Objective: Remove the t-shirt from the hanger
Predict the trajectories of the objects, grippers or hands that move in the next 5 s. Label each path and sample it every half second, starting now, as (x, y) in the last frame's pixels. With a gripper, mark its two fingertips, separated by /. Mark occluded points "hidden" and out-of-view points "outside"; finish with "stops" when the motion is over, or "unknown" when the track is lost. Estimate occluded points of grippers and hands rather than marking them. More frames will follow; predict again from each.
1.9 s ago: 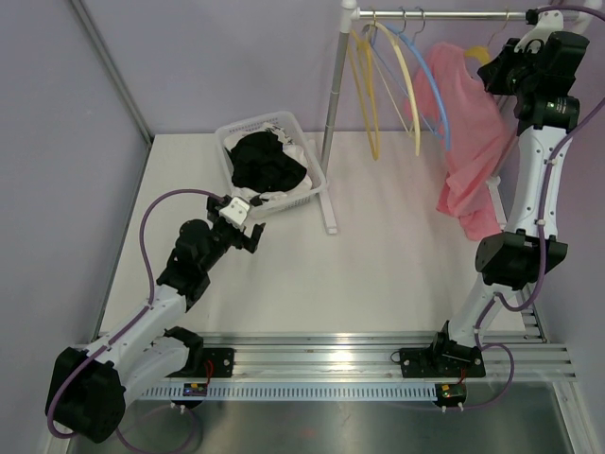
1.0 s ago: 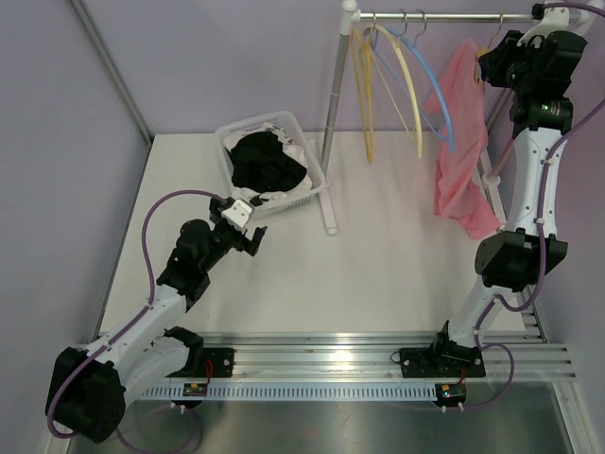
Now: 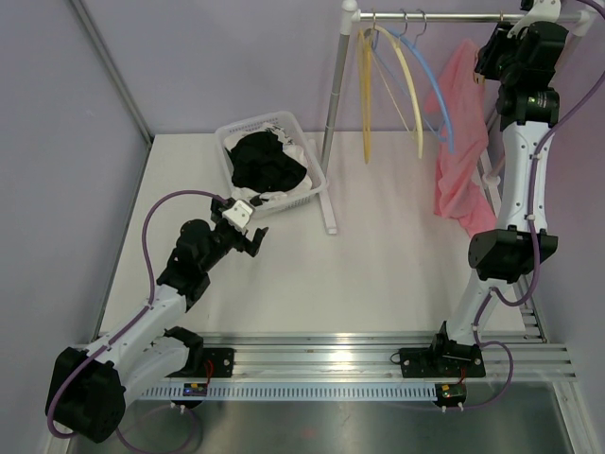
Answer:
pink t-shirt: (461, 138) (462, 137) (462, 136) (462, 136) (462, 135) (462, 134) (458, 134) (461, 148) (460, 186) (450, 237) (438, 270)
yellow plastic hanger: (487, 76) (487, 76) (488, 76) (488, 75) (490, 74) (492, 72) (490, 75) (498, 94) (492, 138) (467, 199) (443, 239)
robot's right gripper: (480, 52)/(495, 54) (480, 54)/(490, 55) (480, 57)/(490, 58) (484, 58)/(484, 58) (487, 57)/(487, 57) (489, 54)/(490, 54) (488, 51)/(488, 51) (495, 76)/(495, 76) (504, 128)/(504, 128) (475, 199)/(475, 199) (442, 211)/(442, 211)

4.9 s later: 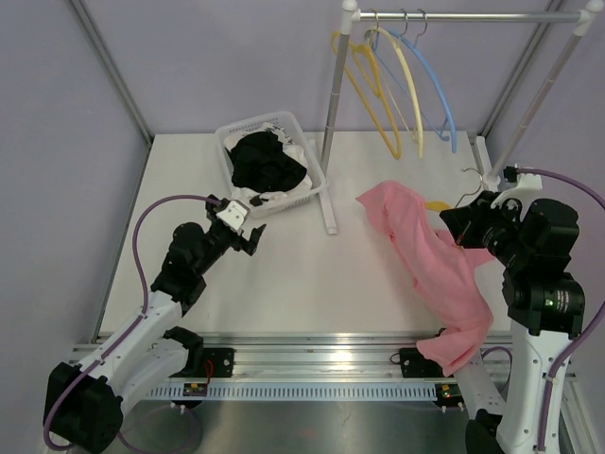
pink t-shirt: (439, 270) (432, 267) (416, 246) (394, 203) (358, 181) (320, 183) (308, 207) (305, 225) (305, 231) (306, 235) (309, 236)
yellow plastic hanger: (444, 239) (431, 238) (413, 214) (415, 160) (378, 138) (333, 138) (307, 164) (296, 183) (291, 190) stops
robot's left gripper: (237, 202)/(265, 223) (237, 202)/(265, 223) (237, 202)/(265, 224) (237, 202)/(265, 224) (225, 198)/(256, 215) (210, 194)/(245, 208) (224, 195)/(256, 222) (260, 205)/(278, 244) (287, 202)/(298, 234) (302, 198)/(305, 206) (307, 202)/(308, 202)
robot's right gripper: (445, 212)/(445, 212) (430, 212)/(430, 212) (415, 189)/(415, 189) (426, 132)/(426, 132) (387, 106)/(387, 106) (330, 107)/(330, 107) (305, 133)/(305, 133) (294, 161)/(294, 161) (288, 169)/(288, 169) stops

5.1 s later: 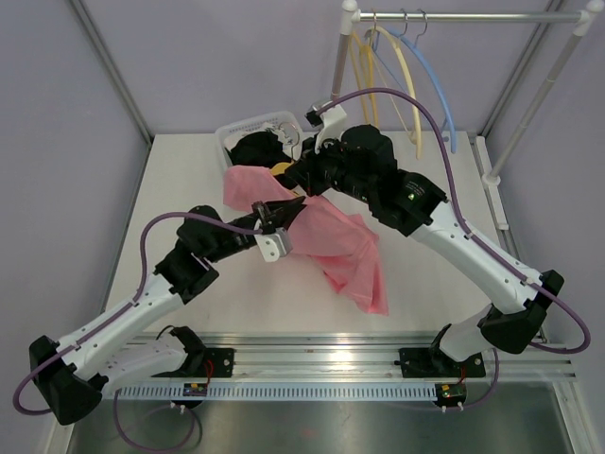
pink t-shirt: (310, 236) (305, 237) (306, 235) (305, 234) (306, 234) (308, 235) (308, 234) (308, 234) (306, 233) (304, 230) (300, 222)
yellow plastic hanger: (294, 191) (287, 193) (289, 191) (289, 189) (291, 191) (293, 192) (293, 191) (294, 190) (293, 190) (291, 189) (288, 180)
robot's left gripper: (307, 201)/(307, 201) (300, 201)/(300, 203) (301, 190)/(305, 200) (303, 188)/(309, 205) (305, 194)/(309, 204) (309, 201)/(310, 204) (304, 195)/(304, 195) (311, 203)/(311, 203) (332, 246)/(332, 246) (309, 227)/(315, 268) (313, 234)/(325, 271)

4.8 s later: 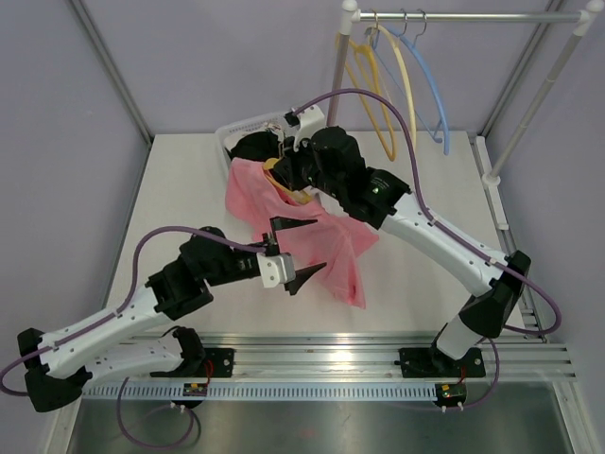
pink t-shirt: (302, 228) (297, 211) (298, 205) (299, 200) (301, 196) (304, 199) (308, 192) (310, 181) (304, 179) (303, 186) (306, 189)
yellow plastic hanger: (290, 187) (286, 167) (285, 160) (284, 153) (284, 148) (289, 143) (297, 134) (302, 125) (287, 129) stops
robot's left gripper: (318, 222)/(327, 263) (299, 222)/(319, 258) (291, 224)/(314, 260) (310, 245)/(311, 247) (315, 270)/(315, 270) (337, 307)/(337, 307) (337, 301)/(337, 308) (312, 253)/(326, 289) (290, 228)/(313, 253) (301, 232)/(301, 232) (315, 247)/(315, 248)
robot's right gripper: (279, 165)/(279, 165) (284, 143)/(284, 143) (281, 128)/(281, 128) (283, 124)/(283, 124) (282, 117)/(282, 117) (284, 105)/(285, 105) (303, 107)/(303, 107) (305, 95)/(305, 95) (289, 101)/(289, 101) (277, 105)/(278, 105) (282, 100)/(282, 100)

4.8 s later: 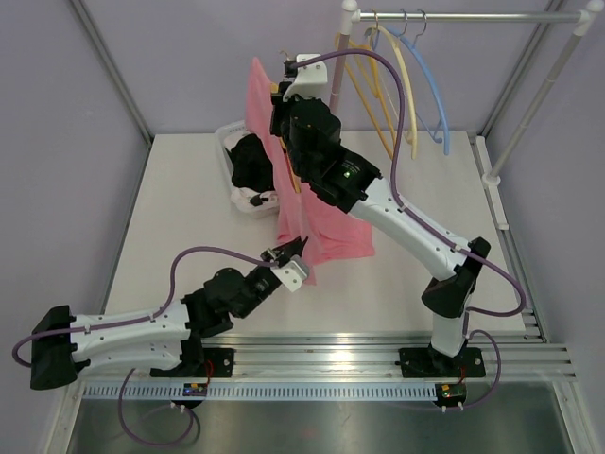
pink t-shirt: (305, 187) (308, 192) (311, 196) (309, 211) (309, 216) (304, 218) (295, 221) (286, 224) (289, 230) (294, 237) (306, 248)
yellow plastic hanger: (283, 128) (294, 144) (306, 161) (327, 198) (340, 213) (343, 219) (341, 225) (339, 231) (354, 228) (368, 225) (369, 222)
robot's left gripper: (308, 237)/(308, 237) (326, 269)/(326, 269) (331, 275)/(331, 276) (287, 216)/(289, 217) (266, 198)/(296, 222) (275, 202)/(299, 230) (278, 206)/(279, 206) (226, 177)/(226, 177) (214, 178)/(214, 178) (262, 203)/(263, 203) (291, 223)/(299, 232)
robot's right gripper: (279, 96)/(279, 96) (281, 115)/(281, 115) (296, 121)/(296, 121) (321, 149)/(321, 149) (338, 170)/(338, 170) (346, 171)/(346, 171) (327, 182)/(327, 182) (337, 198)/(337, 198) (370, 201)/(370, 201) (367, 183)/(367, 183) (372, 179)/(372, 179)

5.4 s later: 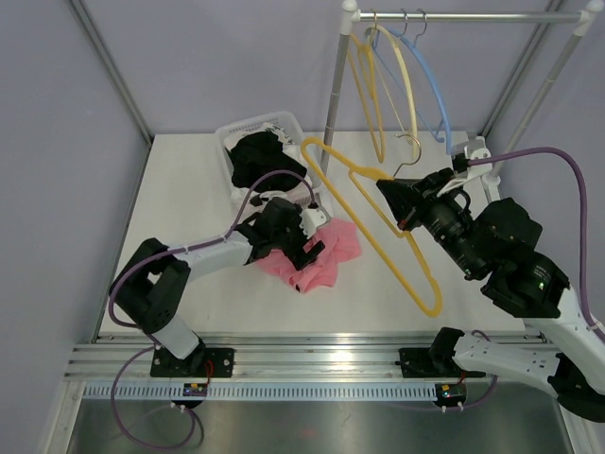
pink t-shirt: (310, 253) (312, 251) (314, 250) (308, 256) (283, 223) (260, 163) (252, 135) stops
yellow plastic hanger: (372, 221) (368, 223) (372, 226) (370, 226) (367, 223) (362, 219) (357, 218) (354, 218) (353, 219) (372, 211) (399, 200)
robot's left gripper: (299, 233)/(315, 258) (301, 238)/(317, 262) (317, 242)/(324, 253) (314, 261)/(314, 262) (283, 214)/(284, 214) (256, 127)/(257, 127) (246, 111)/(247, 111) (256, 147)/(258, 147) (243, 132)/(264, 137) (226, 105)/(254, 112) (228, 157)/(256, 169)
robot's right gripper: (381, 179)/(381, 179) (374, 181)/(374, 181) (382, 186)/(382, 186) (378, 186)/(378, 186) (378, 181)/(378, 181) (376, 180)/(376, 180) (370, 179)/(370, 179) (365, 179)/(365, 179) (365, 179)/(365, 179) (368, 179)/(368, 179) (415, 169)/(415, 169)

